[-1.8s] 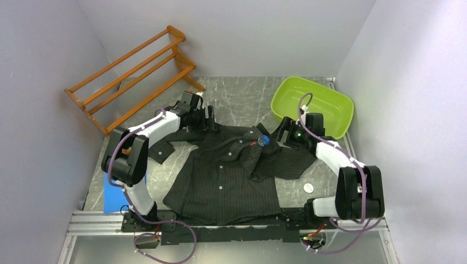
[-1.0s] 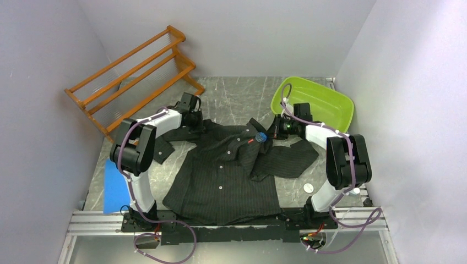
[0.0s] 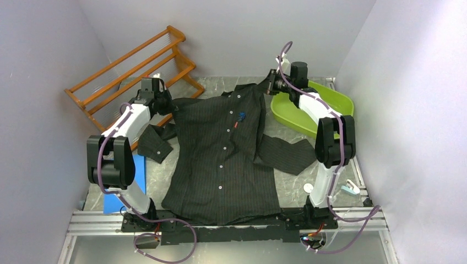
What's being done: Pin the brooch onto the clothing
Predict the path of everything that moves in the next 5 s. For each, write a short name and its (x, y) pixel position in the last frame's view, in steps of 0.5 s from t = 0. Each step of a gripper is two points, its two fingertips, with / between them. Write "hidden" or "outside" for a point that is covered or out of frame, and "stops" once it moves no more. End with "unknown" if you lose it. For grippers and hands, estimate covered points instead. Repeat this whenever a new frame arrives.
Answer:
robot's left gripper: (177, 109)/(177, 109) (173, 106)/(174, 106) (169, 112)/(184, 104) (186, 136)/(201, 129) (203, 145)/(217, 139) (202, 140)/(217, 135) (202, 141)/(217, 136) stops
robot's right gripper: (255, 88)/(255, 88) (250, 78)/(254, 79) (260, 83)/(276, 84) (279, 115)/(297, 120) (294, 155)/(309, 169) (301, 162)/(304, 165) (296, 151)/(296, 151) (284, 119)/(285, 119) (295, 97)/(296, 97) (312, 87)/(312, 87) (327, 92)/(327, 93)

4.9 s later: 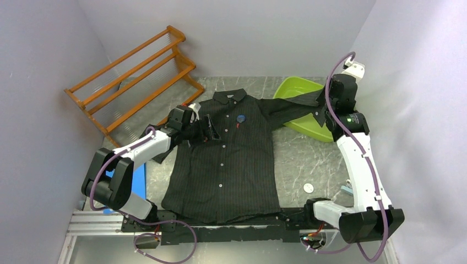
robot's left gripper: (205, 142)/(220, 138) (206, 143)/(220, 138) (197, 137)/(213, 131) (154, 145)/(169, 133) (156, 157)/(166, 147) (159, 151)/(159, 151) (148, 152)/(161, 137) (160, 154)/(173, 142) (160, 152)/(161, 152) (145, 149)/(147, 147) (152, 148)/(166, 137)
robot's right gripper: (326, 91)/(326, 91) (327, 128)/(329, 129) (314, 137)/(330, 152) (281, 135)/(295, 146) (254, 141)/(271, 147) stops

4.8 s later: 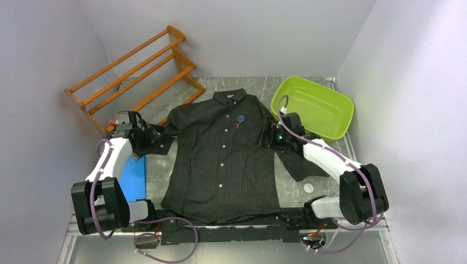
robot's left gripper: (144, 154)/(158, 139) (158, 144)/(173, 135) (159, 145)/(173, 138) (162, 141)/(162, 141) (145, 139)/(145, 139) (127, 141)/(127, 141) (110, 148)/(110, 148) (101, 152)/(122, 141) (156, 146)/(176, 141) (186, 167)/(204, 167) (182, 180)/(202, 178)
robot's right gripper: (255, 144)/(272, 148) (255, 143)/(273, 148) (257, 144)/(274, 148) (257, 145)/(275, 149) (257, 145)/(275, 149) (257, 145)/(275, 149) (257, 144)/(274, 147) (259, 146)/(278, 149) (262, 152)/(277, 155) (252, 164)/(266, 163) (248, 178)/(264, 176)

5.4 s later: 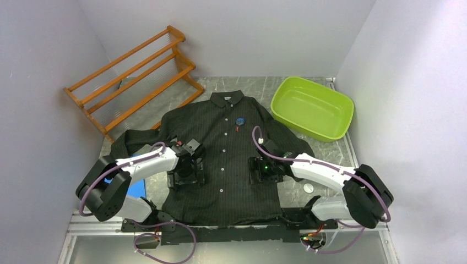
robot's left gripper: (178, 189)/(198, 186) (188, 173)/(208, 172) (201, 168)/(219, 168) (237, 160)/(251, 167) (269, 163)/(278, 176) (264, 163)/(272, 179) (268, 168)/(270, 186) (278, 178)/(276, 194) (299, 178)/(294, 192) (306, 184)/(300, 195) (313, 189)/(309, 194)
robot's right gripper: (250, 183)/(268, 182) (249, 159)/(268, 161) (277, 149)/(292, 159) (279, 134)/(295, 140) (276, 122)/(292, 122) (281, 130)/(300, 133) (287, 141)/(305, 152) (292, 150)/(310, 162) (289, 122)/(308, 132) stops

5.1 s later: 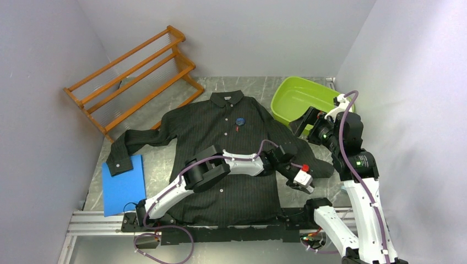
round white brooch: (309, 188) (309, 188) (296, 192) (289, 193) stops
robot's left gripper: (314, 189)/(310, 194) (315, 190)/(314, 193) (303, 192)/(303, 193) (291, 188)/(288, 194) (291, 188)/(289, 193) (290, 191)/(289, 193) (290, 192)/(290, 192) (294, 183)/(294, 183) (292, 187)/(290, 193) (290, 190)/(289, 193) (291, 192)/(291, 192)

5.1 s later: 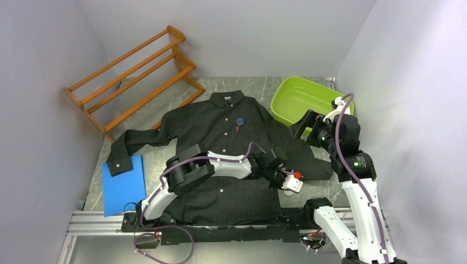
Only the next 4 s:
round white brooch: (288, 191) (288, 189) (288, 189) (288, 189) (289, 190) (289, 186) (274, 179) (256, 168) (244, 154)
robot's left gripper: (290, 190)/(290, 190) (287, 179)/(287, 179) (288, 180)/(286, 186) (288, 185)/(286, 190) (289, 189)/(289, 189) (287, 187)/(287, 187) (280, 177)/(280, 177) (242, 161)/(242, 161) (237, 148)/(237, 148)
robot's right gripper: (292, 126)/(312, 133) (291, 125)/(311, 131) (289, 127)/(309, 133) (289, 127)/(309, 133) (290, 127)/(310, 133) (290, 127)/(310, 133) (288, 128)/(307, 134) (264, 145)/(276, 151) (243, 149)/(248, 154)

